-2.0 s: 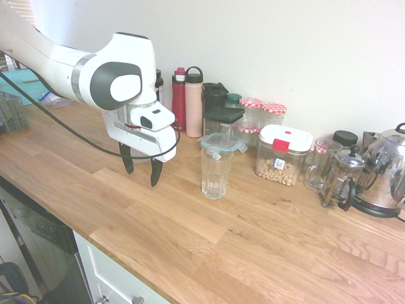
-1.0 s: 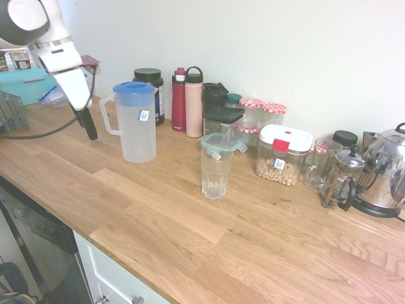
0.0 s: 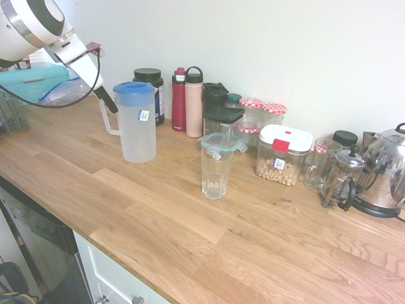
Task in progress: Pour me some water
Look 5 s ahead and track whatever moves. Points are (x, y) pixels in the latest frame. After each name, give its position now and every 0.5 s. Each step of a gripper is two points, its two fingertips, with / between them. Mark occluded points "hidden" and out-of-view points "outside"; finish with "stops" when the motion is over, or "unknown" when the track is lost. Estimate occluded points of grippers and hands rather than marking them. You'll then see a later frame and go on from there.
translucent pitcher with blue lid: (134, 122) (135, 120) (135, 120) (130, 115) (126, 119) (123, 129) (120, 138) (167, 161) (204, 173) (230, 173) (233, 173)
gripper: (115, 107)/(107, 99) (119, 109)/(113, 103) (117, 109)/(113, 105) (112, 106)/(111, 105) (92, 100)/(91, 99) (98, 110)/(95, 110) (114, 128)/(109, 128) (171, 156)/(166, 156) (218, 159)/(213, 159) (235, 148)/(231, 149) (240, 149)/(236, 149)

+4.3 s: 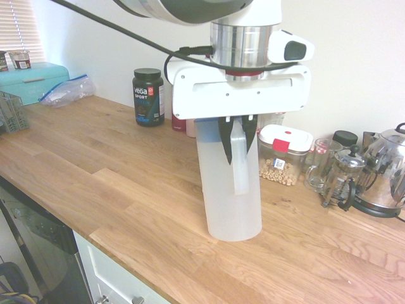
translucent pitcher with blue lid: (228, 174) (232, 173) (235, 173) (239, 172) (247, 168) (249, 149) (250, 131) (249, 115) (225, 123) (202, 132) (178, 138)
gripper: (237, 155)/(233, 155) (243, 145)/(239, 146) (235, 149)/(232, 150) (242, 130)/(238, 131) (246, 124)/(242, 125) (251, 121)/(248, 122) (254, 116)/(251, 118) (253, 77)/(249, 79) (240, 90)/(236, 91) (217, 133)/(213, 133) (158, 123)/(156, 123)

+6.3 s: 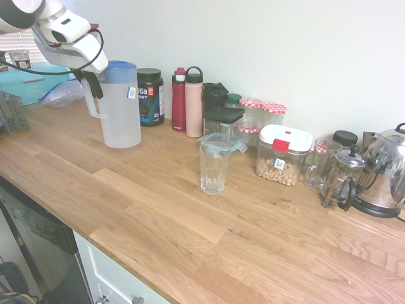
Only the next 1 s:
translucent pitcher with blue lid: (117, 104) (122, 113) (120, 118)
gripper: (98, 94)/(96, 93) (107, 104)/(106, 104) (105, 114)/(103, 113)

